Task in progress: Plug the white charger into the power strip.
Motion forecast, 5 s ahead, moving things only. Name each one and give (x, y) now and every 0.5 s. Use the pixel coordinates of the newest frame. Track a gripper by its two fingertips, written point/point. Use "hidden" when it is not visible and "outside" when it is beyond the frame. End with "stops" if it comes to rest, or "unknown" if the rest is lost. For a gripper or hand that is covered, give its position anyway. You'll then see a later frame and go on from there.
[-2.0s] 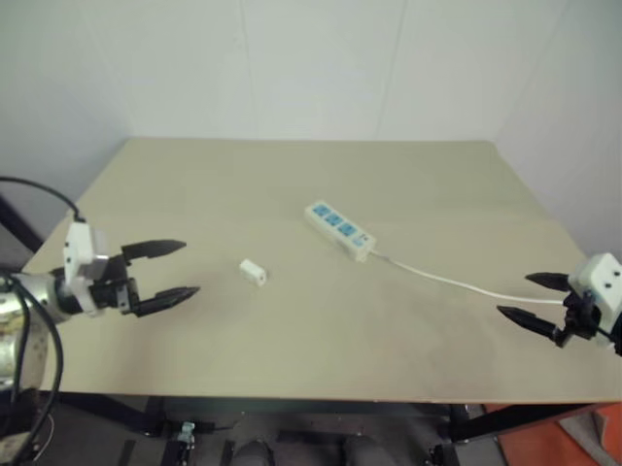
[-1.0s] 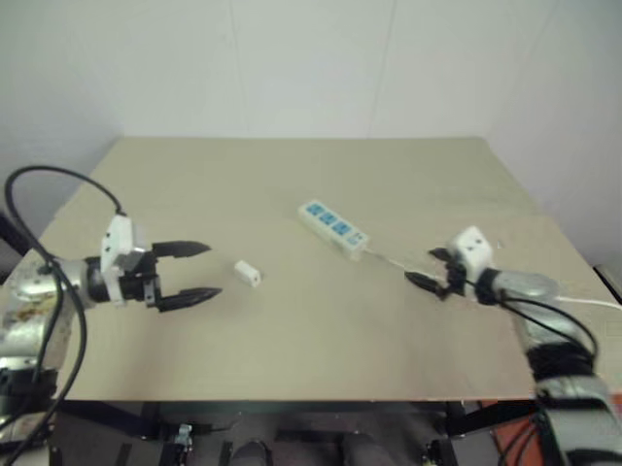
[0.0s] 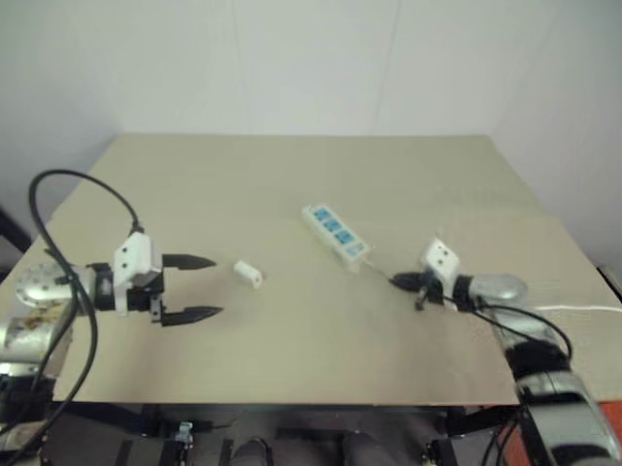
white power strip with blue sockets: (336, 236) (353, 265) (354, 267) (354, 267) (354, 267) (351, 266) (346, 264) stops
left gripper: (217, 263)/(224, 309) (225, 263)/(232, 307) (228, 266)/(233, 309) (231, 264)/(235, 308) (231, 263)/(236, 307) (235, 265)/(240, 308) (263, 225)/(264, 269) (274, 240)/(258, 275) (270, 262)/(248, 289) (265, 269)/(244, 290) (261, 271)/(243, 289)
right gripper: (392, 277)/(389, 281) (414, 300)/(406, 307) (403, 269)/(375, 289) (387, 271)/(359, 290) (388, 282)/(357, 297) (382, 279)/(353, 292) (379, 277)/(349, 290) stops

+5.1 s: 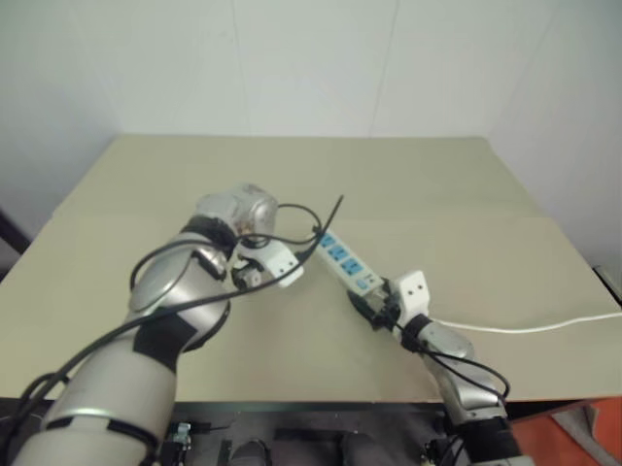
white charger: (251, 273) (251, 275) (296, 244) (297, 256) (297, 296) (294, 302) (291, 305) (289, 303) (287, 306) (282, 312) (285, 313)
white power strip with blue sockets: (343, 263) (343, 263) (330, 275) (287, 310) (274, 317) stops
left gripper: (260, 271)/(243, 289) (257, 273)/(249, 282) (305, 242)/(299, 255) (307, 239)/(306, 254) (307, 281)/(305, 294) (305, 286)/(303, 300) (302, 290)/(301, 304) (299, 288)/(298, 302) (297, 292)/(296, 306) (291, 298)/(291, 314) (294, 300)/(294, 316)
right gripper: (377, 278)/(347, 290) (377, 278)/(348, 291) (367, 283)/(342, 303) (330, 297)/(318, 334) (316, 299)/(308, 337) stops

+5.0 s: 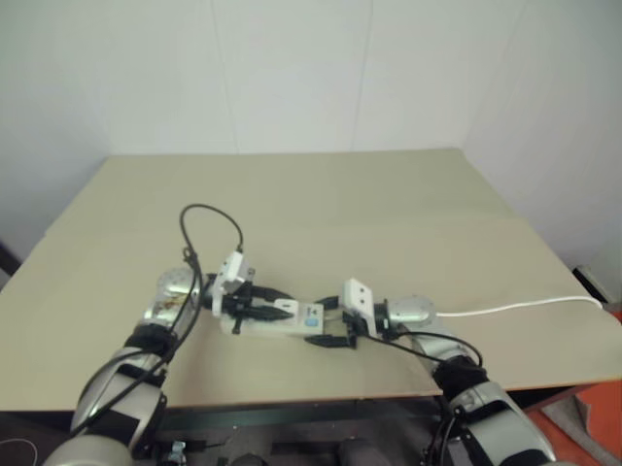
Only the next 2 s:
white charger: (285, 313) (285, 313) (293, 309) (305, 303) (305, 303)
white power strip with blue sockets: (271, 318) (272, 318) (280, 315) (290, 310) (290, 310)
left gripper: (294, 300)/(294, 316) (279, 302)/(281, 334) (258, 293)/(256, 334) (204, 294)/(210, 336) (141, 323)/(161, 368)
right gripper: (314, 302)/(304, 339) (313, 303)/(303, 339) (328, 300)/(320, 336) (379, 297)/(374, 335) (438, 292)/(435, 333)

